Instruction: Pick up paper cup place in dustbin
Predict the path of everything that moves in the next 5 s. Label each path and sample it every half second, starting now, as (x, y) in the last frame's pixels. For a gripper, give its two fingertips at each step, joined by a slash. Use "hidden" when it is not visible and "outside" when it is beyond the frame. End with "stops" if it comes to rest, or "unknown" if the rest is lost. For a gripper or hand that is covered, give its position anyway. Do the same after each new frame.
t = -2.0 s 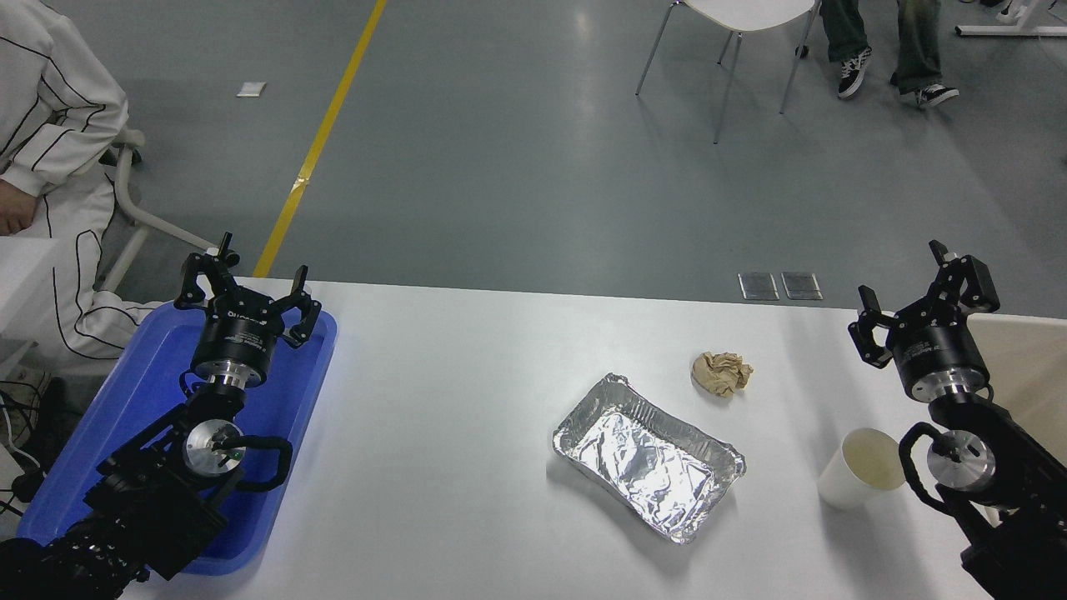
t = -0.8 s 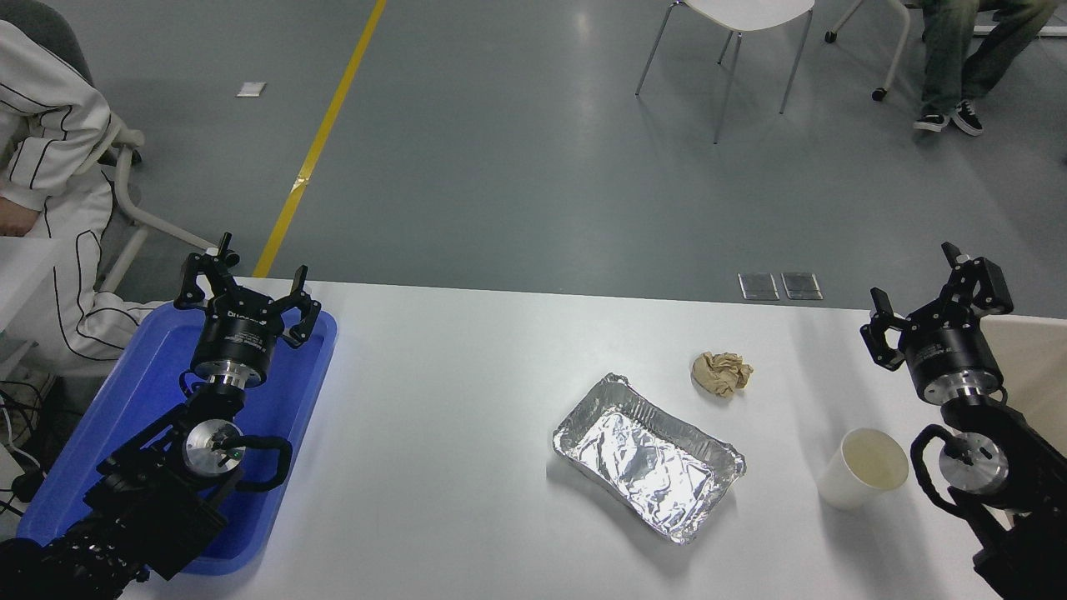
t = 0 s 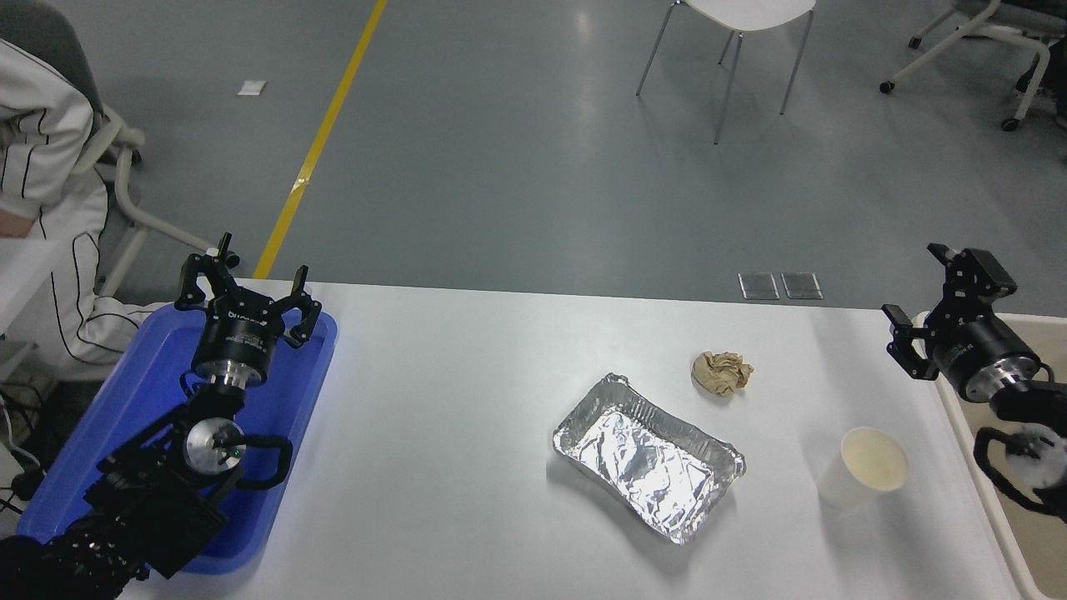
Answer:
robot's right gripper: (939, 250)/(890, 304) (888, 267)/(888, 327) (868, 272)/(901, 327) (857, 305)/(923, 339) (890, 316)/(982, 324) (890, 320)/(984, 321) (882, 325)/(976, 326) (881, 391)/(968, 395) (869, 444)/(950, 449) (868, 452)/(943, 459) (882, 462)/(932, 467)

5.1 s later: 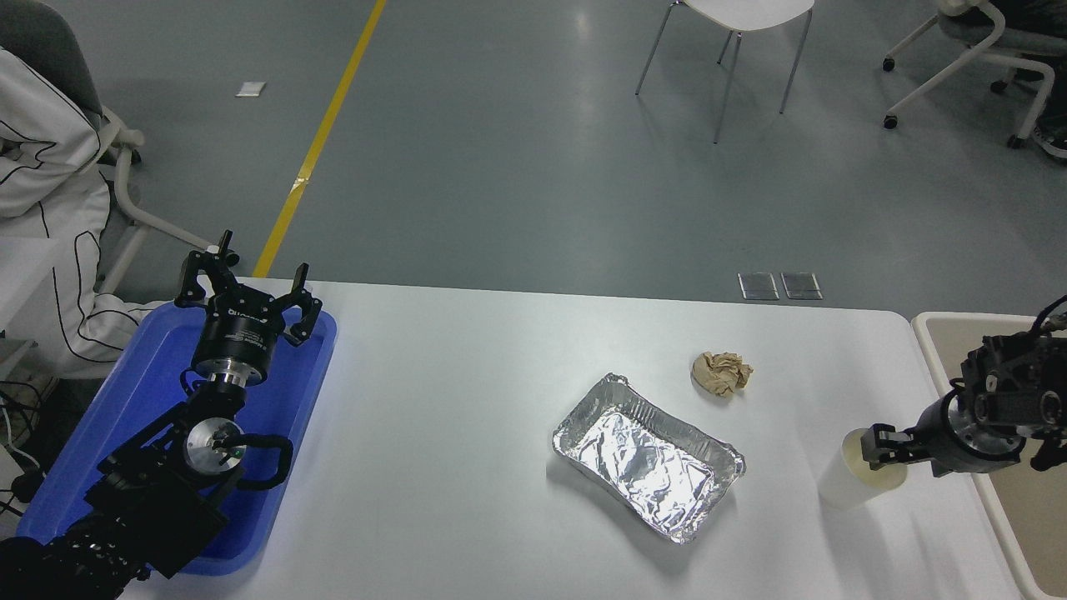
white paper cup: (862, 468) (862, 473) (868, 457) (881, 399) (893, 316) (935, 301) (1012, 323) hidden hidden hidden hidden
robot's right gripper: (896, 466)/(915, 468) (895, 483)/(895, 483) (899, 465)/(899, 465) (920, 412)/(920, 412) (927, 316)/(927, 316) (970, 298)/(970, 298) outside outside outside outside outside

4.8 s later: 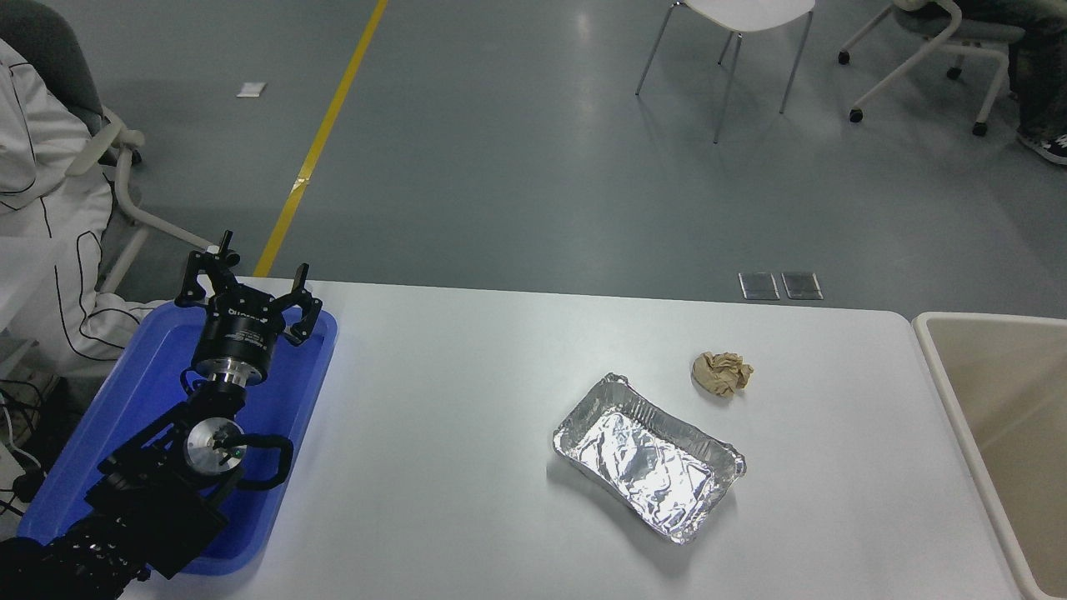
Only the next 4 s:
robot's right gripper: outside outside outside outside outside outside outside (1041, 463)/outside (1053, 468)/outside

